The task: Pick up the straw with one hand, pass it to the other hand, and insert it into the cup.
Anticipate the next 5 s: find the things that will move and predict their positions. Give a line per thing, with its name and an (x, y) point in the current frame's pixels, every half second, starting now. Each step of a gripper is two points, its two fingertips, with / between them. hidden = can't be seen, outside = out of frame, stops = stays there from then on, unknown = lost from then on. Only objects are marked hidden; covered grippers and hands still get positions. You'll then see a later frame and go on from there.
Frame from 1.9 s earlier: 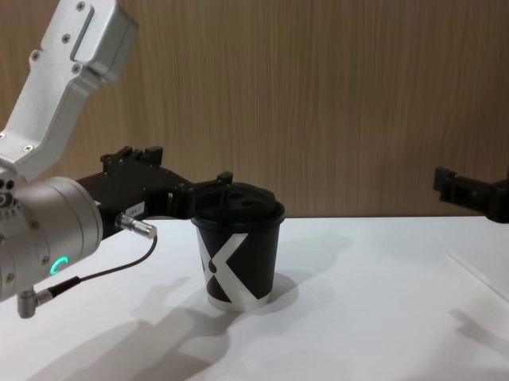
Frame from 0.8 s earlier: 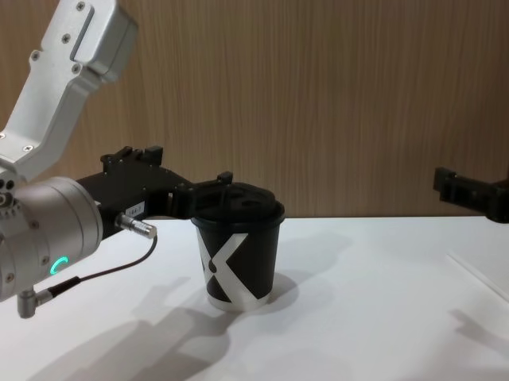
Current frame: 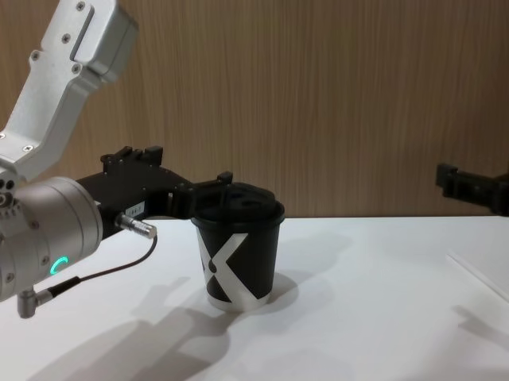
white straw: (487, 283) (487, 283) (487, 283) (487, 283) (487, 283) (487, 283) (487, 283) (487, 283) (483, 284) (476, 288) (470, 291)
right gripper: (440, 175)/(507, 173) (459, 198)/(507, 197) (488, 239)/(507, 237) outside outside outside outside outside outside outside outside

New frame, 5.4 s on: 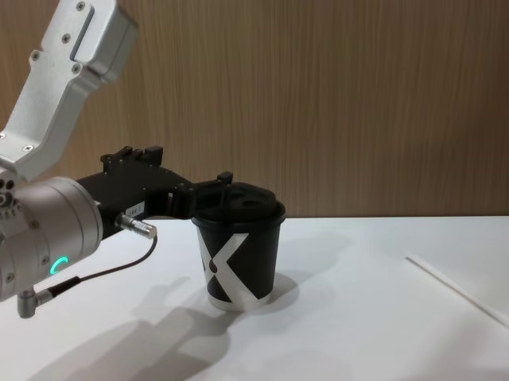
white straw: (464, 294) (464, 237) (460, 174) (426, 75) (402, 33) (354, 22) (308, 13) (277, 16) (267, 17) (264, 17) (262, 17)
left gripper: (227, 179)/(157, 154) (227, 179)/(157, 154) (227, 179)/(157, 154) (227, 179)/(157, 154) (227, 179)/(157, 154) (227, 179)/(157, 154) (227, 179)/(156, 153) (229, 159)/(157, 137) (226, 104)/(151, 93) (201, 52)/(123, 53) (172, 17)/(83, 27)
right gripper: outside outside (499, 208)/(507, 205) (459, 110)/(466, 105) (406, 37)/(414, 32) (347, 17)/(355, 14) (292, 0)/(300, 0) (260, 0)/(268, 0) (250, 0)/(258, 0) stops

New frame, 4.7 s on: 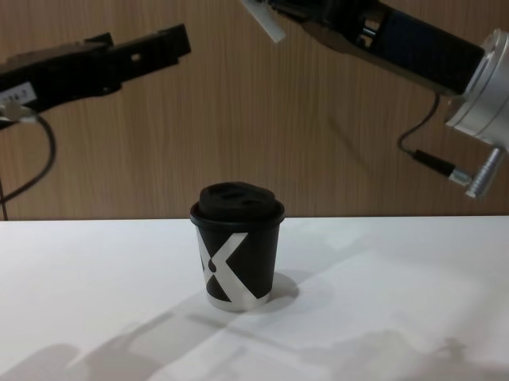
left gripper: (184, 40)/(107, 44) (165, 2)/(68, 16) (104, 2)/(24, 4) outside outside outside outside outside outside outside outside

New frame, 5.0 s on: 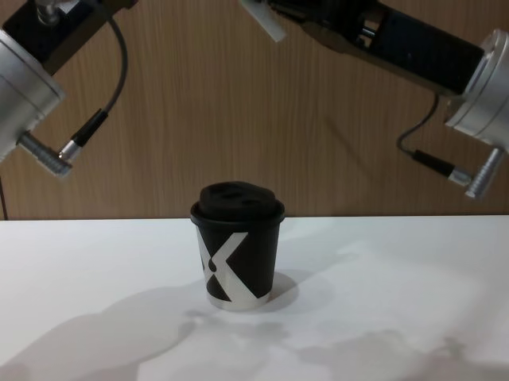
white straw: (262, 17) (258, 19) (247, 26) (228, 34) (215, 41) (211, 56) (207, 72) (208, 85) (221, 96) (232, 109) (237, 118)
left gripper: outside outside outside outside outside outside outside (220, 61)/(206, 63) (231, 70)/(218, 72) (243, 82)/(231, 84) (249, 91)/(236, 92)
right gripper: (247, 0)/(254, 0) (242, 0)/(258, 0) (233, 0)/(250, 0) stops

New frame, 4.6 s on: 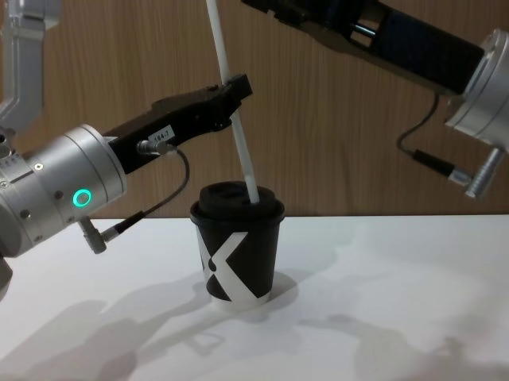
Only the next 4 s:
white straw: (234, 112) (237, 119) (241, 127) (246, 136) (253, 148) (261, 160) stops
left gripper: (246, 85)/(233, 87) (249, 92)/(237, 94) (253, 100)/(241, 101) (256, 104)/(237, 105) (258, 104)/(220, 106) (260, 103)/(203, 106) (256, 104)/(196, 107) (251, 104)/(192, 108) (246, 105)/(188, 109)
right gripper: (231, 0)/(247, 0) (231, 0)/(247, 0) (231, 0)/(247, 0) (231, 4)/(252, 6) (231, 15)/(267, 22) (231, 25)/(282, 38) (267, 44)/(321, 52) (312, 66)/(366, 65) (358, 87)/(412, 78)

